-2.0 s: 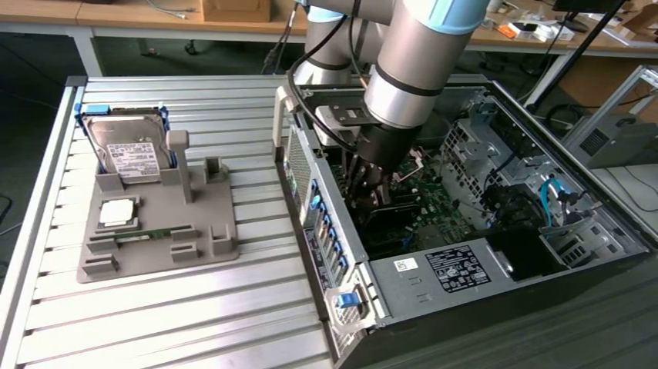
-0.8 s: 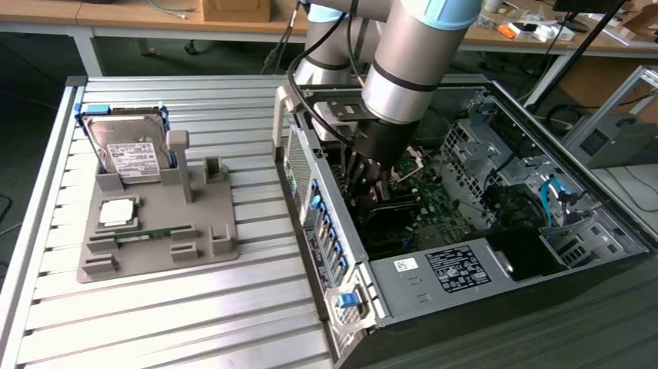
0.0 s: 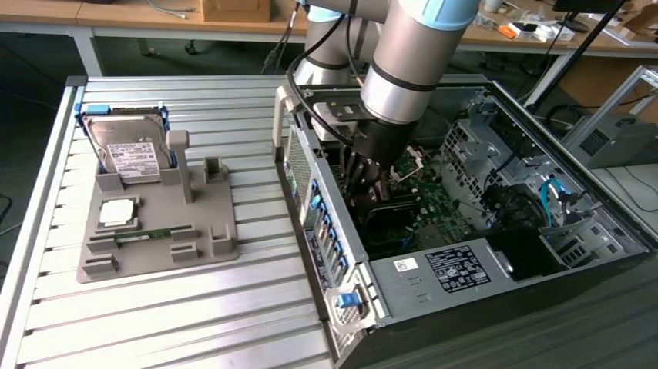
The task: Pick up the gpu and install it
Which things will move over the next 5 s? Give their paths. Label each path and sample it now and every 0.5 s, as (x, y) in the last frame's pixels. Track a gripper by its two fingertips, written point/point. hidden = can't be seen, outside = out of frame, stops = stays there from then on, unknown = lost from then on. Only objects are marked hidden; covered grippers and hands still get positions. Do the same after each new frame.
gripper: (344, 211)/(344, 212) (344, 211)/(345, 211) (346, 207)/(346, 207) (348, 204)/(348, 204) (361, 202)/(361, 202) (373, 200)/(374, 200) (387, 198)/(387, 198) (400, 196)/(400, 196) (410, 195)/(410, 195) (421, 194)/(421, 194) (426, 193)/(426, 193)

